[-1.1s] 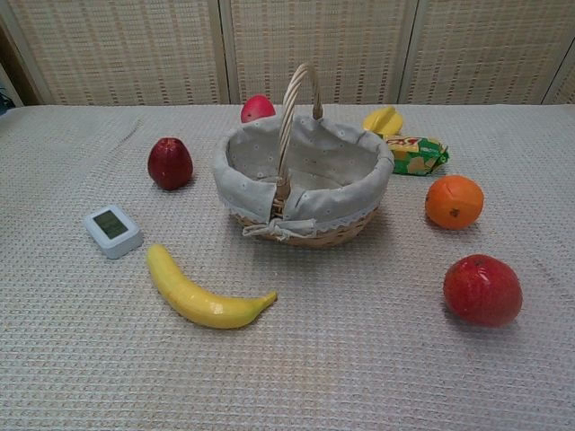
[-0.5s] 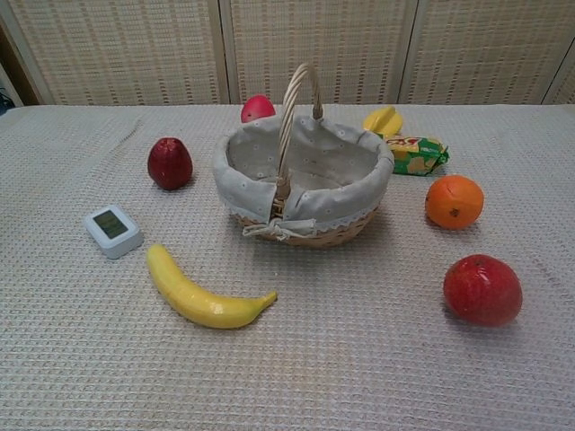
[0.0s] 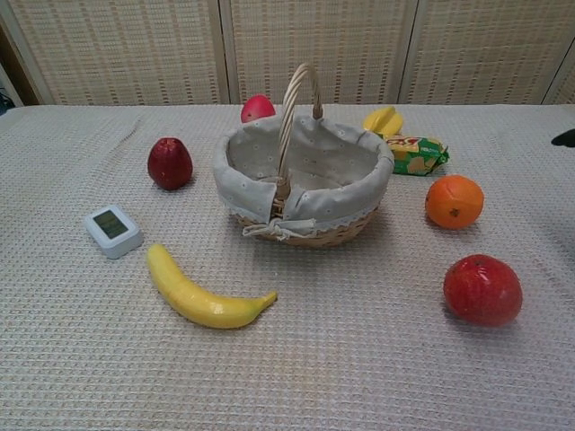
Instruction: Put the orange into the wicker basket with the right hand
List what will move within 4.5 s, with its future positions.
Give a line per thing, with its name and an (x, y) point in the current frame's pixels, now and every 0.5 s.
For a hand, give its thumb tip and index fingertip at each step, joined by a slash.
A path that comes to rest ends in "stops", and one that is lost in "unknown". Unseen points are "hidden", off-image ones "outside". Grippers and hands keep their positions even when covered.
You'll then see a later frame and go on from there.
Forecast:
orange: (454, 202) (454, 202) (452, 204) (451, 195) (468, 130) (400, 106) (358, 138) (355, 148) (321, 179) (314, 194)
right robot hand: (573, 224)/(553, 142) (466, 234)/(450, 157) (438, 230)/(427, 160) (427, 214)/(421, 153) (438, 148)/(435, 98) (367, 125)/(365, 82) (328, 158)/(326, 121) (337, 162)/(335, 115) (353, 152)/(353, 63) (501, 80)/(513, 11)

